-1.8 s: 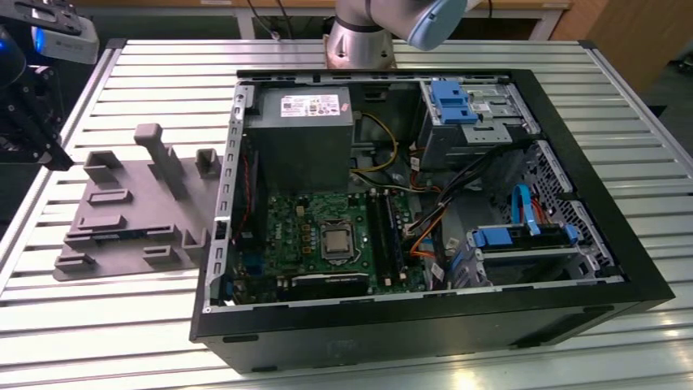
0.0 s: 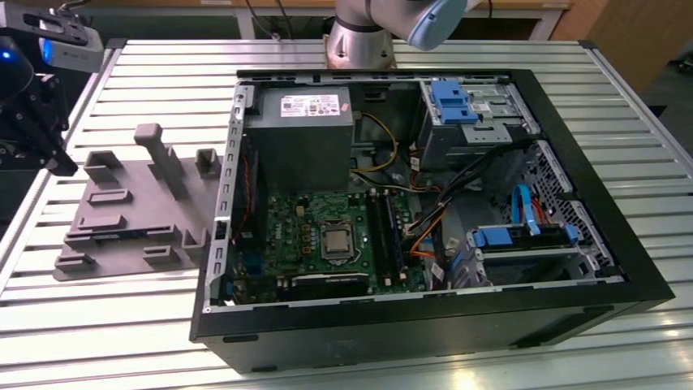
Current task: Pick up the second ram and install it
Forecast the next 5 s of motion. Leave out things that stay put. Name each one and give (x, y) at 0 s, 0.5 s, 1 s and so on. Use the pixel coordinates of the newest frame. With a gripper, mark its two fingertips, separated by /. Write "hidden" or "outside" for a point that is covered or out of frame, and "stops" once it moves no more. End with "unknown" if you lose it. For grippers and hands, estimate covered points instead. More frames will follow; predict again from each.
gripper: (68, 179)/(68, 180) (70, 181)/(69, 182) (71, 183)/(71, 183) (73, 184)/(72, 185) (74, 185)/(73, 186) (75, 186)/(74, 187) (75, 187)/(75, 187) stops

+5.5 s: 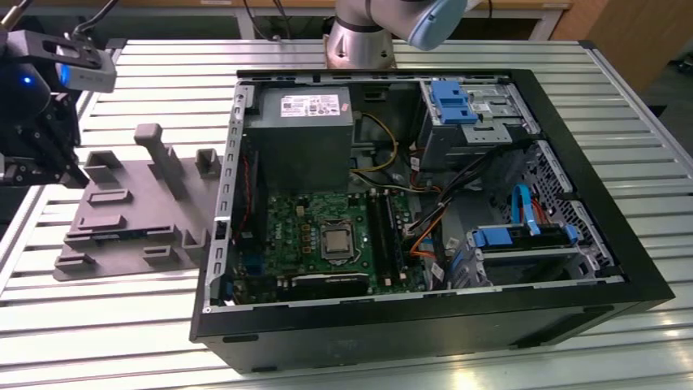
gripper: (80, 192)/(80, 192) (81, 193)/(81, 193) (82, 194)/(82, 194) (83, 195)/(83, 196) (85, 197)/(85, 197) (86, 198)/(86, 198) (88, 200)/(87, 200) (89, 201)/(89, 202) (91, 202)/(90, 203) stops

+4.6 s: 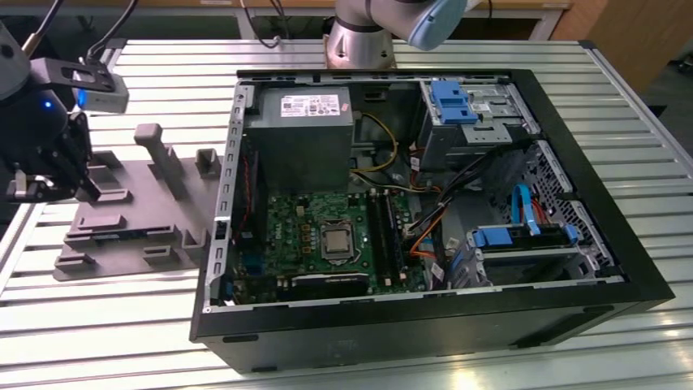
gripper: (92, 204)/(92, 205) (94, 206)/(93, 206) (95, 207)/(95, 208) (96, 209)/(96, 209) (97, 211)/(97, 212) (98, 213)/(98, 214) (98, 216)/(98, 216) (99, 218)/(99, 218) stops

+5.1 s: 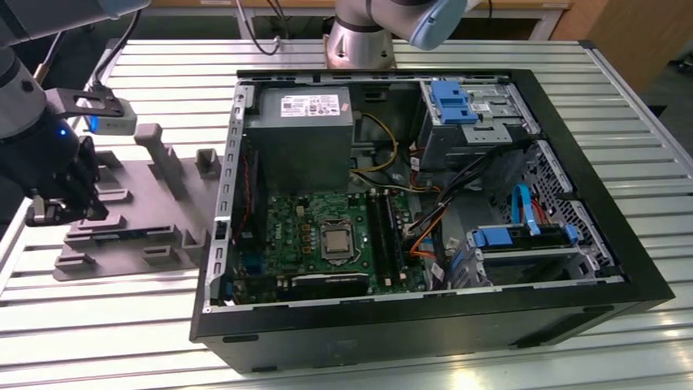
gripper: (101, 223)/(101, 223) (102, 225)/(101, 225) (102, 226)/(102, 227) (102, 227)/(102, 228) (103, 229)/(103, 229) (105, 230)/(104, 231) (106, 231)/(105, 232) (106, 231)/(106, 232) (106, 230)/(105, 234) (108, 223)/(104, 240) (109, 224)/(104, 241)

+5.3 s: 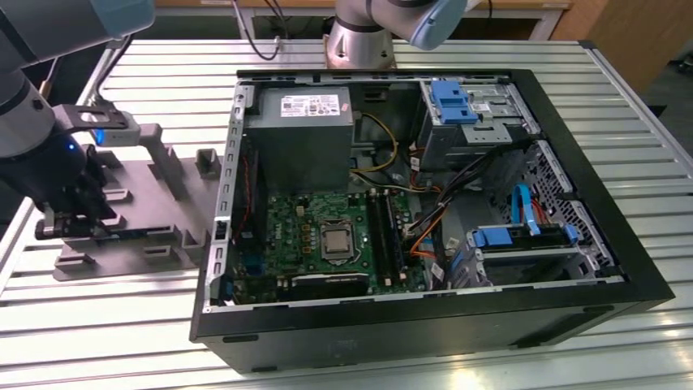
gripper: (110, 224)/(106, 241) (113, 225)/(109, 242) (115, 226)/(111, 243) (116, 227)/(112, 244) (117, 229)/(113, 245) (118, 230)/(114, 246) (119, 231)/(115, 247) stops

